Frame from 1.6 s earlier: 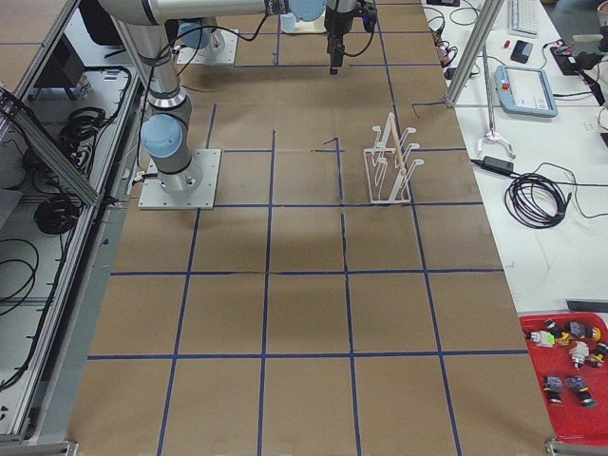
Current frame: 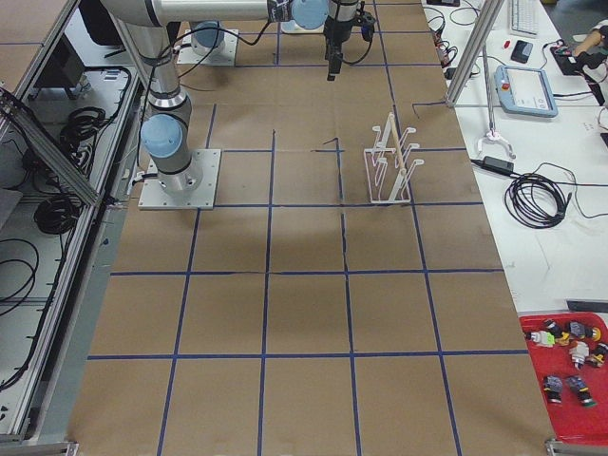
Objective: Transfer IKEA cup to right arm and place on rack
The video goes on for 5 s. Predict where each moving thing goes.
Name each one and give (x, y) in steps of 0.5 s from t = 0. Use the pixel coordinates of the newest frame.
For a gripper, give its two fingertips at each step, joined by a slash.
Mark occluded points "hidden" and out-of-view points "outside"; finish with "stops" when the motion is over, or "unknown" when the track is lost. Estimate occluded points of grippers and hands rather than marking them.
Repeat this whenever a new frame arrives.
robot's left gripper: outside outside (315, 4)/(315, 15) (317, 14)/(317, 24) (319, 12)/(319, 23) (320, 14)/(320, 25) (321, 15)/(322, 23) (326, 17)/(326, 18) outside outside outside
robot's right gripper: (328, 61)/(330, 80) (327, 62)/(329, 82) (327, 63)/(329, 82) (327, 63)/(329, 82) (328, 62)/(330, 82) (328, 62)/(330, 82) (328, 62)/(330, 82) (328, 62)/(330, 82) (328, 62)/(330, 81) (332, 59)/(332, 79) (344, 50)/(339, 71)

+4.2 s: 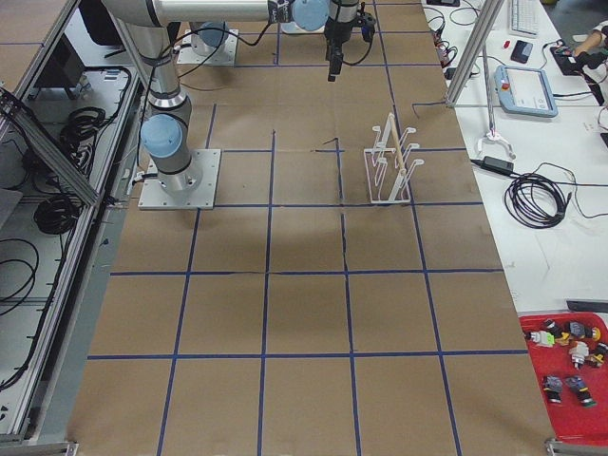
white cup: hidden hidden hidden (358, 11) (355, 19) (351, 28) (348, 34) stops
robot's left gripper: outside outside outside (354, 5)/(354, 5) (347, 25)/(347, 25) (345, 30)/(344, 30) (339, 30)/(338, 30) stops
robot's right gripper: (329, 61)/(331, 80) (339, 53)/(337, 74) (341, 50)/(336, 73) (341, 36)/(330, 62) (343, 24)/(331, 50) (343, 29)/(330, 52) (347, 43)/(332, 64) (348, 43)/(332, 62) (351, 35)/(334, 53) (357, 32)/(340, 50) (363, 30)/(346, 48)

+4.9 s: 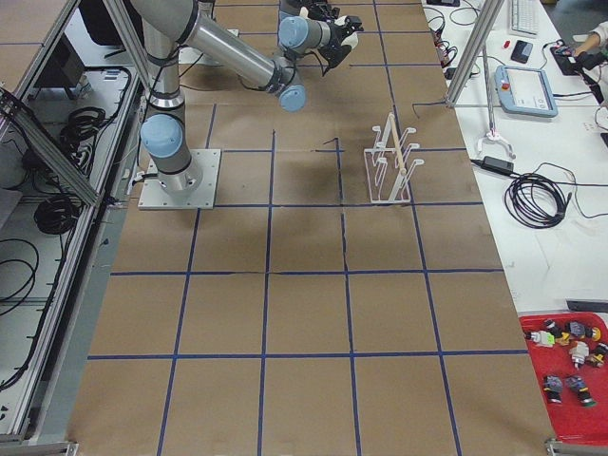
white cup: (347, 33) (347, 31) (348, 29) (349, 30) (350, 31) (355, 35) (373, 50) (392, 65) (409, 80) (417, 96) (423, 111)
robot's left gripper: (338, 29)/(337, 29) (338, 28)/(338, 28) (339, 27)/(338, 27) (344, 25)/(337, 25) (349, 19)/(331, 20) (354, 6)/(335, 6) outside outside outside outside outside
robot's right gripper: (363, 30)/(346, 49) (363, 32)/(348, 47) (362, 32)/(350, 45) (361, 32)/(350, 45) (362, 32)/(350, 45) (369, 36)/(358, 51) (385, 44)/(381, 64) (397, 62)/(398, 81) (420, 67)/(426, 82) (436, 86)/(443, 99) (431, 100)/(438, 113)

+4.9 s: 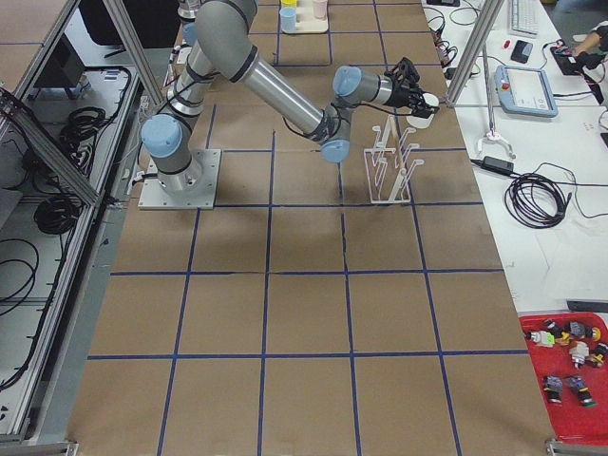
white cup: (424, 110) (416, 120) (413, 129) (409, 136) stops
light blue cup: (288, 19) (288, 19) (288, 19) (288, 19) (288, 19) (288, 19) (291, 15) (295, 9) (299, 3) hidden hidden
robot's left gripper: outside outside outside outside/(288, 7) (289, 10)/(289, 20) (290, 14)/(290, 24) (290, 16)/(290, 23) (291, 18)/(291, 18) outside outside outside
robot's right gripper: (432, 98)/(439, 111) (425, 108)/(431, 121) (418, 109)/(426, 127) (419, 104)/(428, 123) (420, 93)/(429, 113) (415, 73)/(422, 95) (410, 60)/(412, 87) (410, 58)/(407, 86) (406, 61)/(401, 89) (406, 61)/(400, 89) (405, 55)/(395, 82)

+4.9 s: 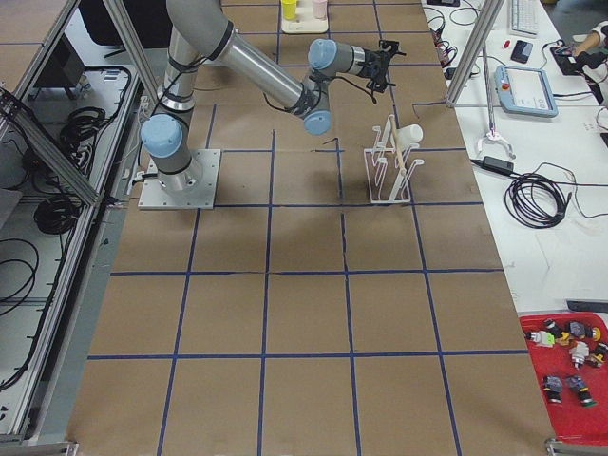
robot's left gripper: outside outside outside (346, 6)/(346, 7) (340, 19)/(340, 20) (342, 28)/(341, 28) (344, 34)/(343, 34) (348, 26)/(348, 26) stops
robot's right gripper: (405, 56)/(396, 84) (400, 39)/(389, 65) (399, 33)/(389, 58) (398, 31)/(387, 55) (397, 33)/(384, 55) (391, 35)/(379, 56) (384, 30)/(372, 51) (381, 34)/(369, 55) (378, 36)/(366, 56) (376, 32)/(363, 52) (373, 25)/(361, 46)

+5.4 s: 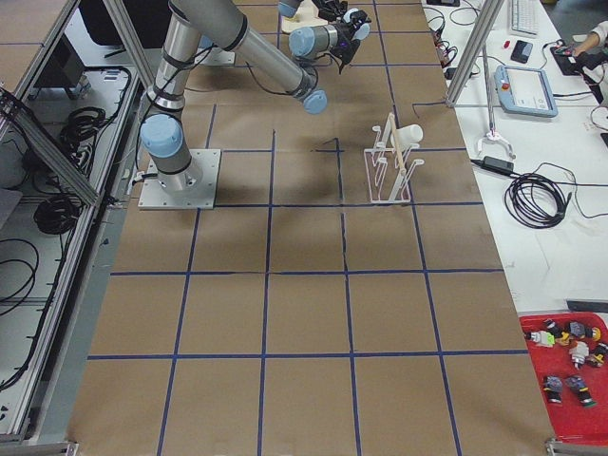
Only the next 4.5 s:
light blue cup: (357, 25) (358, 25) (358, 25) (358, 26) (358, 26) (358, 26) (358, 26) (357, 26) (364, 30) (372, 34)
robot's left gripper: (349, 25)/(348, 25) (349, 25)/(348, 25) (349, 25)/(348, 25) (348, 25)/(348, 25) (348, 25)/(348, 25) (348, 25)/(348, 25) (352, 24)/(345, 26) (357, 15)/(339, 20) outside/(346, 1) outside
robot's right gripper: (371, 22)/(359, 43) (370, 17)/(358, 38) (369, 17)/(358, 38) (368, 18)/(357, 39) (368, 19)/(358, 37) (368, 21)/(359, 36) (368, 22)/(359, 37) (368, 22)/(359, 37) (368, 22)/(360, 37) (382, 28)/(373, 43)

